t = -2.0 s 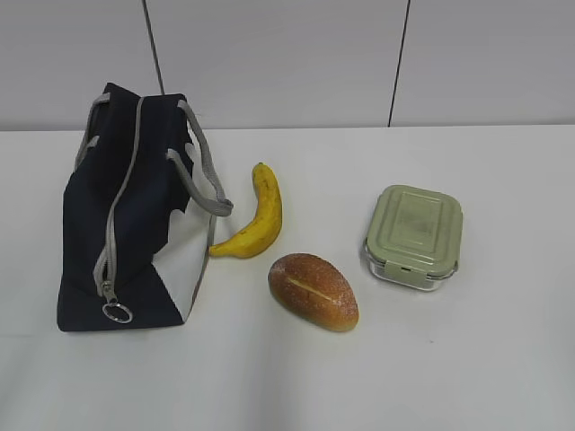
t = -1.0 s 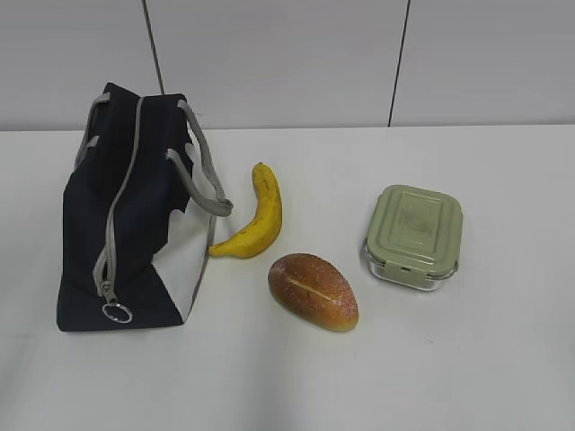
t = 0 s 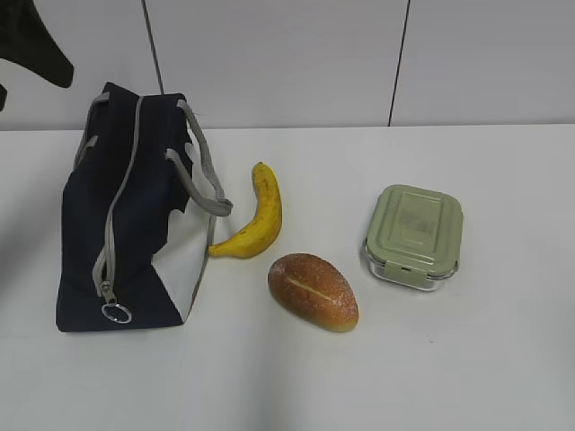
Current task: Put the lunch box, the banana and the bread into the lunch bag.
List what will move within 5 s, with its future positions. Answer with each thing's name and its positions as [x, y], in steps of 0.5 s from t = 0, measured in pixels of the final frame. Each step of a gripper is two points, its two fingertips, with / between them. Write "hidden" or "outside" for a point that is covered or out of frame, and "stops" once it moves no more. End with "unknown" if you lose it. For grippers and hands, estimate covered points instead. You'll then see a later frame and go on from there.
robot's left gripper: [10, 97]/[61, 78] [65, 125]/[107, 111] [78, 135]/[116, 123] [91, 138]/[110, 133] [103, 137]/[104, 137] [105, 137]/[105, 137] [105, 138]/[105, 138] [105, 138]/[105, 138] [105, 140]/[105, 140] [110, 139]/[110, 139] [110, 143]/[110, 143]
robot's right gripper: outside outside outside outside outside outside outside outside outside outside [547, 193]/outside

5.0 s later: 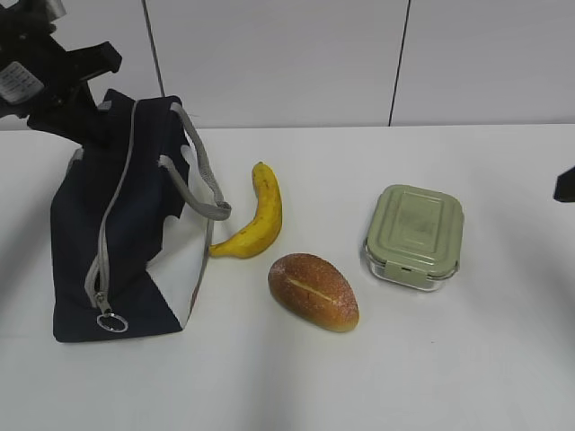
navy lunch bag: [129, 219] [128, 220] [128, 220] [128, 220] [128, 220] [129, 220] [129, 220] [134, 214] [138, 208] stops
green-lidded lunch box: [414, 237] [414, 237] [414, 237] [414, 237] [414, 237] [412, 235] [410, 228] [411, 219] [376, 195] [310, 160] [244, 126]
robot's left gripper: [110, 143]/[110, 143] [110, 144]/[110, 144] [111, 144]/[111, 144] [111, 144]/[111, 144] [111, 144]/[111, 144] [111, 144]/[111, 144] [111, 144]/[111, 144] [114, 132]/[114, 132] [120, 118]/[120, 118] [130, 109]/[130, 109] [133, 107]/[133, 107]
robot's right gripper: [558, 197]/outside [455, 213]/[495, 232] [466, 227]/[496, 250] [445, 223]/[470, 248] [432, 227]/[452, 253] [430, 233]/[445, 254] [428, 228]/[440, 247] [430, 217]/[441, 235] [430, 171]/[442, 192] [327, 81]/[343, 109] [247, 76]/[271, 104]

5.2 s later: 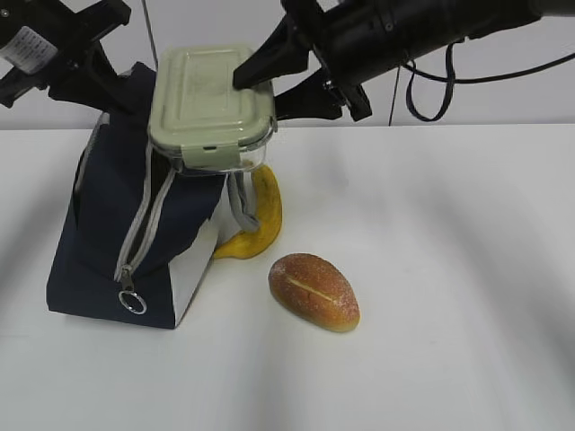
navy lunch bag: [139, 204] [141, 205] [142, 205] [142, 206] [140, 208] [136, 208] [133, 208] stops
green-lidded lunch box: [212, 110] [193, 149] [173, 189] [161, 209] [153, 215] [145, 215] [139, 215] [137, 215] [137, 215] hidden hidden
robot's left gripper: [133, 108]/[133, 108] [134, 107]/[134, 107] [134, 109]/[134, 109] [125, 113]/[125, 113] [121, 116]/[121, 116] [112, 117]/[112, 117] [107, 120]/[107, 120] stops
robot's right gripper: [239, 85]/[262, 111] [235, 127]/[262, 144] [165, 154]/[197, 166] [128, 201]/[162, 211] [144, 174]/[189, 179] [206, 80]/[252, 82] [274, 141]/[315, 137] [267, 207]/[306, 202] [252, 208]/[291, 205] [252, 194]/[291, 192] [254, 205]/[289, 204]

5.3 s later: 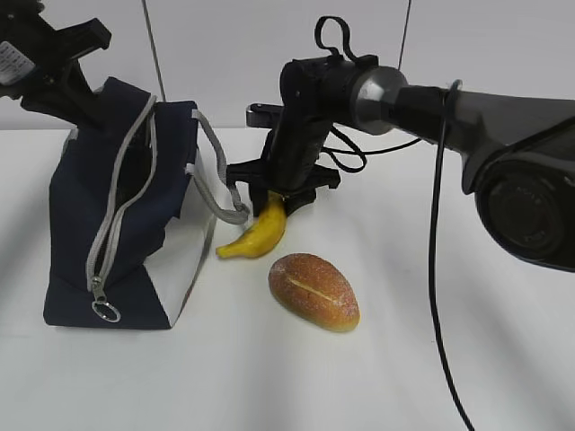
navy lunch bag: [128, 209] [128, 209] [132, 207] [134, 206] [135, 206] [136, 205] [140, 202] [142, 203] stops
yellow banana: [262, 217] [288, 160] [297, 86] [336, 60] [386, 51] [379, 43] [245, 107] [193, 166] [182, 175] [176, 189] [174, 192]
robot's left gripper: [105, 123]/[105, 123] [105, 123]/[105, 123] [112, 117]/[112, 117] [112, 119]/[112, 119] [112, 119]/[112, 119] [118, 115]/[118, 115] [127, 110]/[127, 110] stops
robot's right gripper: [256, 211]/[283, 210] [286, 162]/[308, 160] [291, 76]/[316, 76] [329, 137]/[352, 135] [374, 89]/[399, 83] [361, 16]/[390, 16] [227, 103]/[257, 107] [193, 166]/[220, 171] [175, 160]/[201, 162] [157, 180]/[203, 172] [220, 178]/[260, 158]

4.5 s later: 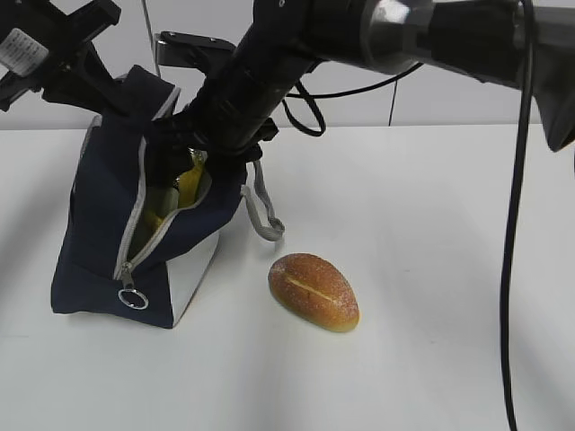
brown bread roll: [314, 292] [314, 292] [314, 292] [314, 292] [313, 291] [315, 287] [342, 279] [368, 270] [342, 201] [225, 113] [191, 140]
robot's right gripper: [159, 180]/[205, 171] [222, 177]/[262, 157] [308, 218]/[341, 185] [335, 273]/[362, 240] [314, 295]/[342, 261] [294, 298]/[319, 272] [301, 292]/[315, 277] [342, 279]/[357, 262] [339, 196]/[358, 182] [213, 97]/[239, 101] [183, 139]/[206, 146]

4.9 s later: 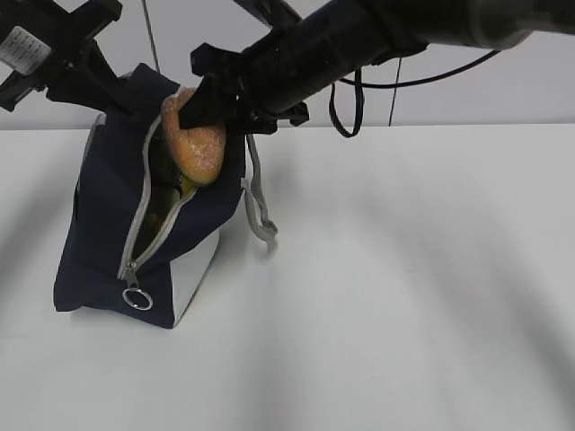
navy lunch bag: [148, 198] [149, 198] [149, 198] [149, 198] [149, 198] [149, 198] [150, 198] [163, 190] [221, 154] [256, 145] [266, 165]
yellow banana: [177, 194] [178, 194] [178, 195] [179, 195] [179, 195] [179, 195] [181, 194] [191, 188] [232, 156] [256, 144] hidden
brown bread roll: [193, 136] [184, 155] [176, 174] [171, 185] [171, 185] [171, 185] [173, 184] [174, 183] hidden hidden [262, 156]
robot's left gripper: [133, 108]/[133, 108] [134, 109]/[134, 109] [134, 109]/[134, 109] [135, 109]/[135, 109] [135, 109]/[135, 109] [135, 110]/[135, 110] [135, 110]/[135, 110] [140, 106]/[140, 106] [199, 68]/[199, 68] [222, 72]/[222, 72] [229, 98]/[229, 98]
robot's right gripper: [186, 123]/[209, 130] [145, 147]/[181, 150] [147, 152]/[190, 148] [163, 144]/[202, 137] [228, 128]/[255, 124] [231, 128]/[257, 132] [225, 158]/[240, 162] [235, 150]/[235, 150] [276, 69]/[277, 69] [292, 77]/[293, 77] [290, 110]/[290, 110]

